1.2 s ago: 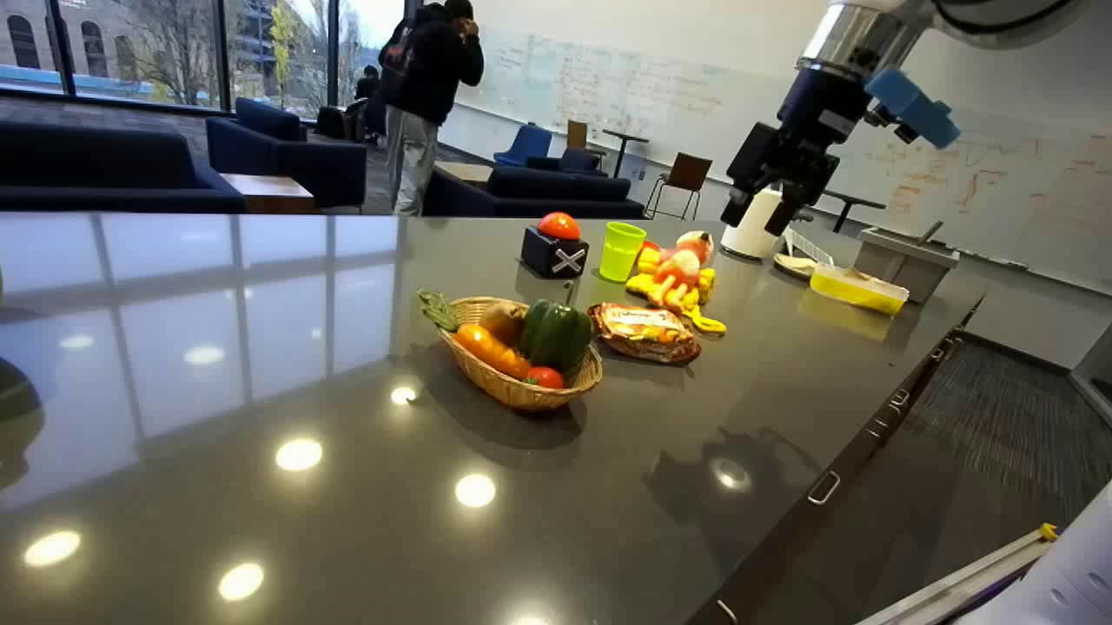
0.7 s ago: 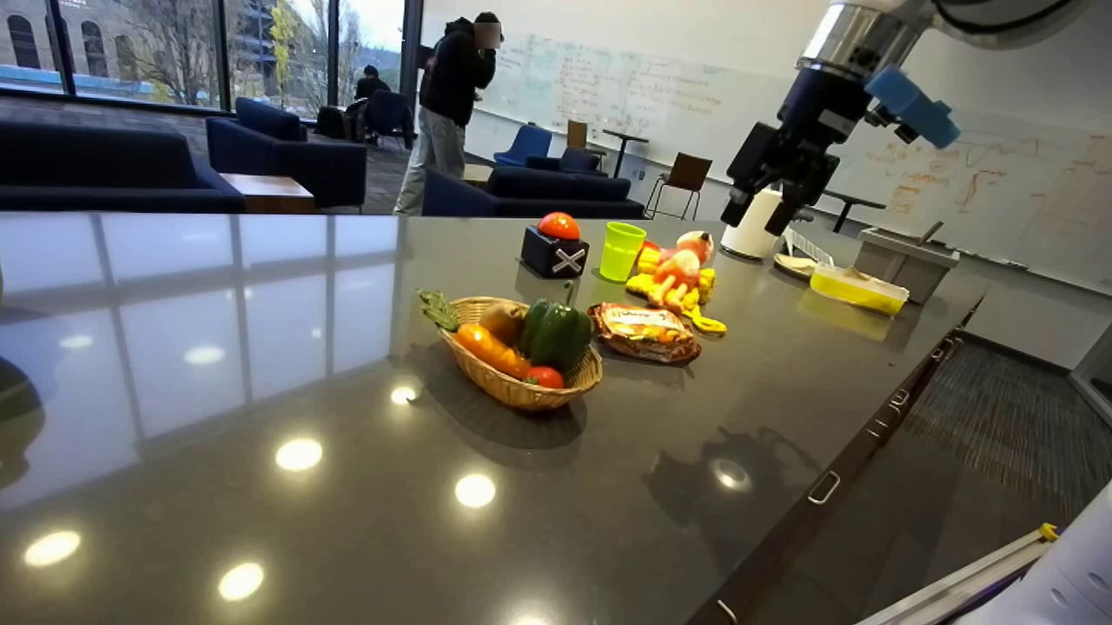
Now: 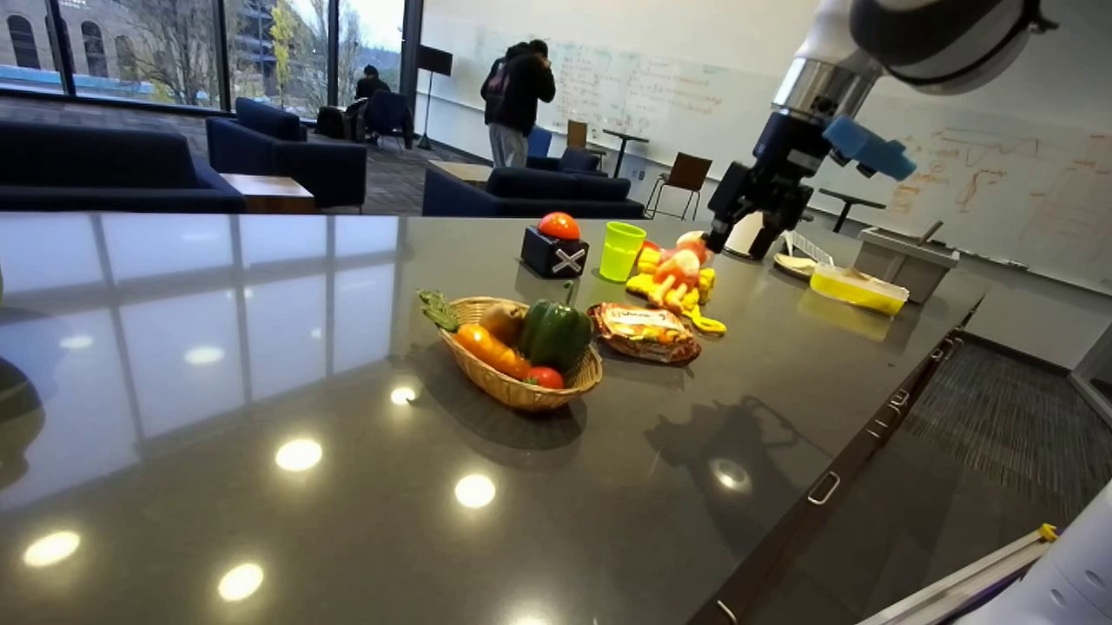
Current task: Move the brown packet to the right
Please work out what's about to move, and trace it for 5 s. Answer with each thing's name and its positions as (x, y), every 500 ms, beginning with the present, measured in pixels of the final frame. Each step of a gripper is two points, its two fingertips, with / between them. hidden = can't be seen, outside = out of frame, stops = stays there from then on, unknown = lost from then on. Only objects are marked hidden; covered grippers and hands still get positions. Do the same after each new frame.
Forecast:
brown snack packet: (645, 332) (645, 332) (645, 332) (645, 332) (645, 332) (646, 332) (645, 332) (657, 322) (702, 306) (735, 299) (754, 298)
gripper: (753, 256)/(715, 249) (735, 285)/(695, 277) (730, 314)/(687, 304) (725, 340)/(678, 329) (714, 348)/(675, 339) (695, 343)/(684, 340) (689, 338)/(688, 338) (703, 311)/(702, 311) (743, 285)/(741, 285) (771, 283)/(771, 283) (787, 276)/(786, 276)

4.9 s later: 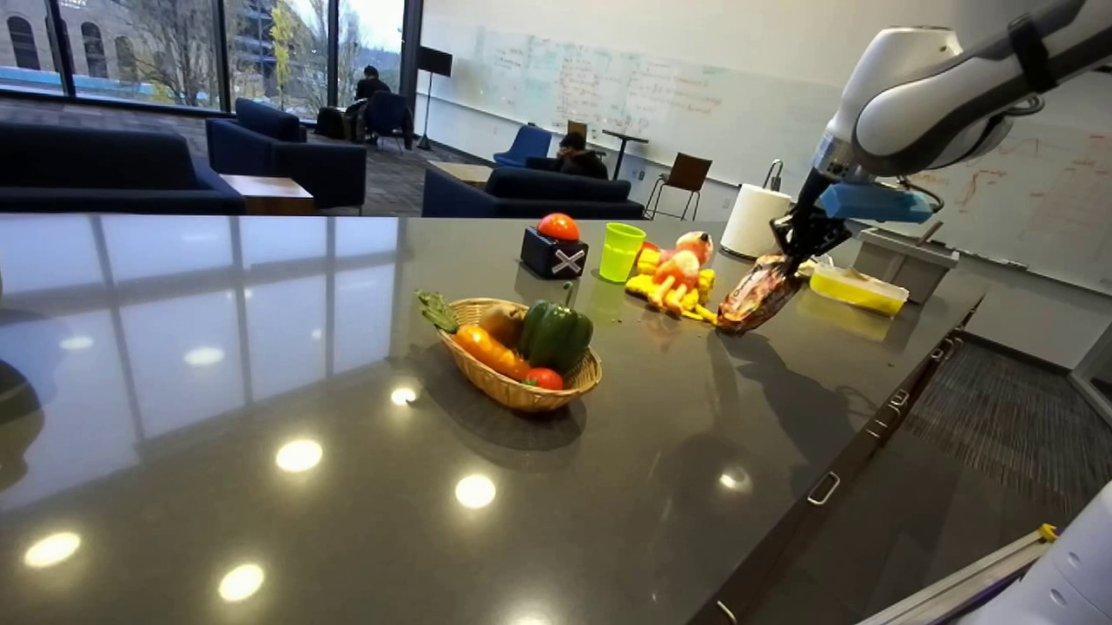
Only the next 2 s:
brown snack packet: (758, 295) (743, 304) (738, 300) (744, 312) (749, 323)
gripper: (788, 275)/(787, 275) (771, 294)/(770, 294) (773, 288)/(772, 288) (785, 303)/(759, 302) (770, 300)/(719, 298)

